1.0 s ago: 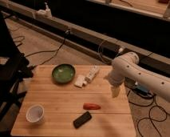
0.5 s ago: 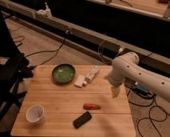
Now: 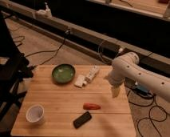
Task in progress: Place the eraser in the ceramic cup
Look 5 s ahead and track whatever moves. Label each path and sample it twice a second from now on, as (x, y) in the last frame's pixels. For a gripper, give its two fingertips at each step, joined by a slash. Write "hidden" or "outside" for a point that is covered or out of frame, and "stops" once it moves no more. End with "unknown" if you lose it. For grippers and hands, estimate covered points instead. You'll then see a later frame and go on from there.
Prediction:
robot's right gripper: (112, 96)/(104, 79) (112, 96)/(104, 79) (112, 96)/(104, 79) (107, 96)/(97, 79) (102, 103)/(88, 88) (100, 114)/(84, 101) (100, 113)/(84, 100) (98, 116)/(81, 104) (94, 121)/(77, 111) (93, 122)/(78, 112) (87, 119)/(82, 116)

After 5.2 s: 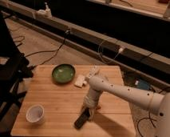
black eraser: (82, 119) (76, 108) (69, 100) (64, 99) (55, 98) (45, 98) (30, 100) (28, 102) (31, 103) (33, 104) (36, 105)
robot's right gripper: (85, 116)/(83, 115) (80, 105)/(79, 104) (70, 95)/(69, 94) (70, 95)/(69, 94) (65, 90)/(64, 89) (47, 95)/(46, 95) (33, 96)/(31, 96) (28, 97)/(27, 97) (31, 98)/(29, 99) (38, 98)/(30, 99) (45, 99)/(24, 101)

